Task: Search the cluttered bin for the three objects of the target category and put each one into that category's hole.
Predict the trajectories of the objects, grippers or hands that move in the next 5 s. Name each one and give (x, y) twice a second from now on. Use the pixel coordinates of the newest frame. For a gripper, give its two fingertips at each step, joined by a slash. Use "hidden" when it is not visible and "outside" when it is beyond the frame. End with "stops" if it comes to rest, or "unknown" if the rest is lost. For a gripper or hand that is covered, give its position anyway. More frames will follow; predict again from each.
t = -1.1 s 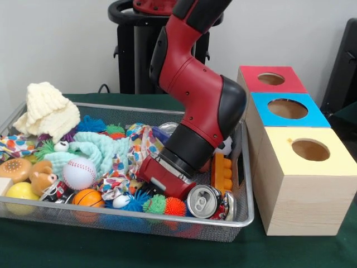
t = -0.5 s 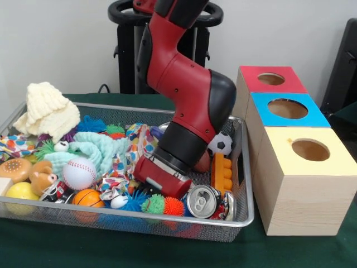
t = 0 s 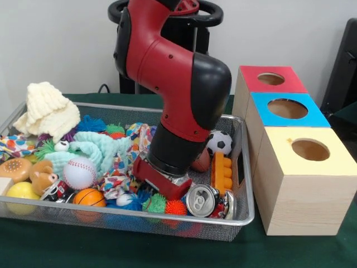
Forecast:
crushed soda can: (208, 204) (215, 204) (218, 204) (217, 206) (216, 207) (217, 208) (219, 208) (216, 208) stops
green spiky ball: (155, 206) (164, 203) (164, 204) (160, 208) stops
orange spiky ball: (175, 210) (182, 209) (183, 211) (181, 215) (179, 218) stops
gripper: (148, 222)/(133, 209) (173, 213)/(158, 200) (172, 217)/(155, 205) (168, 224)/(150, 213) (168, 226)/(149, 217) (167, 228)/(147, 220) stops

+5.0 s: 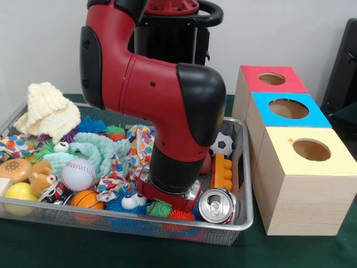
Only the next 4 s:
crushed soda can: (216, 208) (216, 208) (216, 208) (216, 208) (216, 208) (217, 208) (221, 209) (225, 213) (225, 217)
green spiky ball: (159, 210) (161, 209) (162, 208) (163, 208) (163, 208) (165, 207) (168, 208) (166, 213) (165, 216)
gripper: (167, 229)/(147, 221) (167, 229)/(147, 221) (167, 229)/(147, 221) (167, 229)/(146, 221) (167, 228)/(147, 221) (169, 228)/(149, 220) (169, 229)/(149, 221) (167, 235)/(147, 226) (161, 240)/(141, 230)

